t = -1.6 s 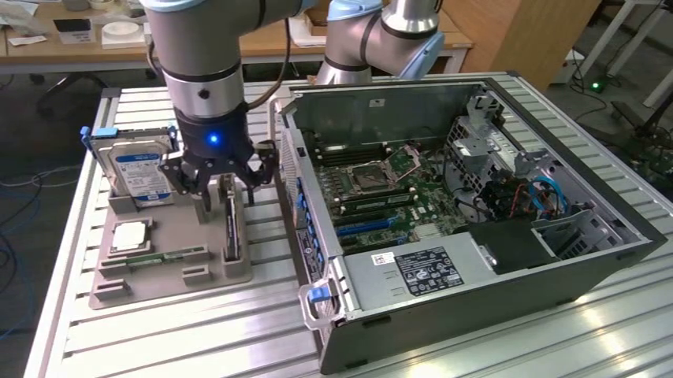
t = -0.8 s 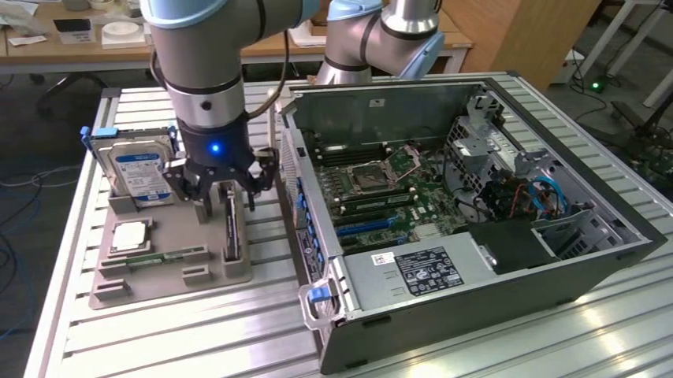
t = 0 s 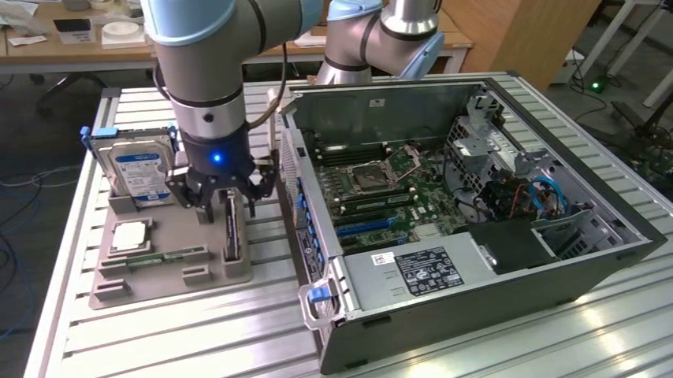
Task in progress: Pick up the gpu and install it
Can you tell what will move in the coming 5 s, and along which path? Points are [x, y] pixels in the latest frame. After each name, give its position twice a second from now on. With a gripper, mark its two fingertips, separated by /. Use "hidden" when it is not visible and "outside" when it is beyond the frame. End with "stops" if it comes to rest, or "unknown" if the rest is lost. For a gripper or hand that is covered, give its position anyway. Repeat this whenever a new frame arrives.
gripper: [251, 214]/[213, 219] [251, 218]/[214, 223] [251, 220]/[214, 225] [251, 220]/[215, 225] [250, 220]/[215, 225] [245, 222]/[222, 225] stops

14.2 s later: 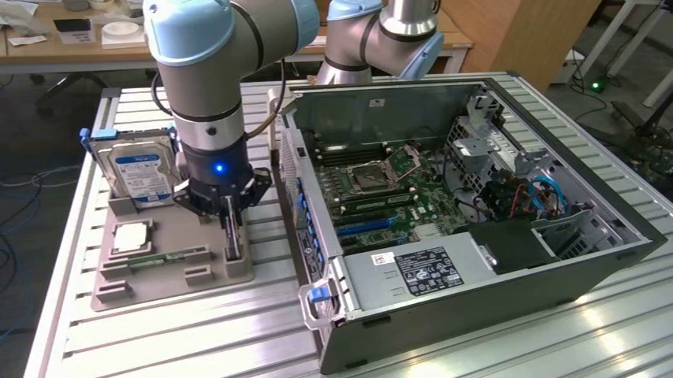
graphics card: [231, 219] [231, 219] [231, 219] [231, 219] [231, 219] [231, 219] [231, 218] [230, 216] [230, 212] [229, 208] [228, 204]
gripper: [237, 223]/[225, 225] [237, 223]/[225, 225] [238, 223]/[225, 225] [238, 223]/[225, 225] [238, 223]/[225, 225] [238, 223]/[225, 225] [237, 222]/[225, 224] [237, 220]/[224, 222] [237, 217]/[224, 219] [236, 213]/[223, 215] [235, 209]/[222, 211]

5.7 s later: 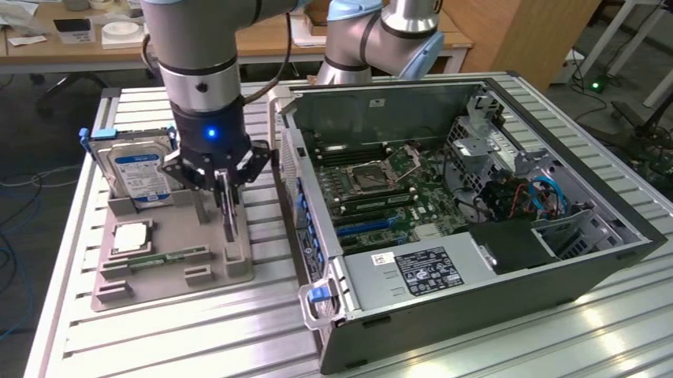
graphics card: [226, 195] [225, 187] [223, 178] [222, 173] [220, 166] [220, 160] [219, 153] [217, 149] [217, 147] [215, 140] [214, 133]
gripper: [234, 201]/[221, 203] [233, 194]/[219, 196] [232, 186]/[218, 188] [231, 180]/[216, 182] [230, 174]/[215, 176] [229, 169]/[214, 171] [228, 164]/[213, 166] [227, 160]/[212, 162] [227, 158]/[212, 160] [226, 155]/[211, 156] [225, 147]/[210, 149]

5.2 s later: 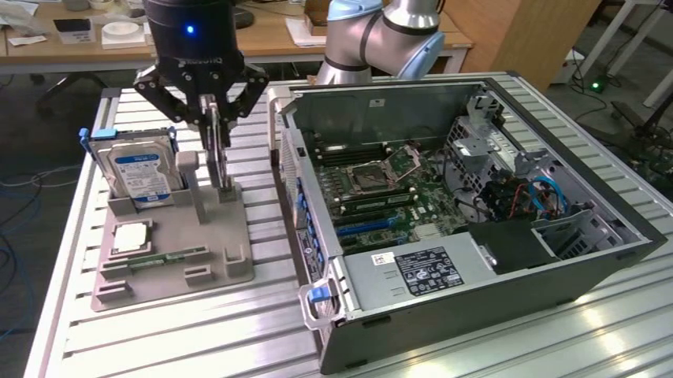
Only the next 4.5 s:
graphics card: [213, 130] [211, 115] [209, 100] [207, 85] [203, 70] [201, 57] [200, 47] [200, 47] [201, 47] [205, 46]
gripper: [225, 144]/[209, 145] [223, 133]/[207, 135] [221, 120]/[204, 120] [219, 106]/[201, 107] [217, 93]/[199, 94] [215, 79]/[196, 80] [214, 74]/[195, 75] stops

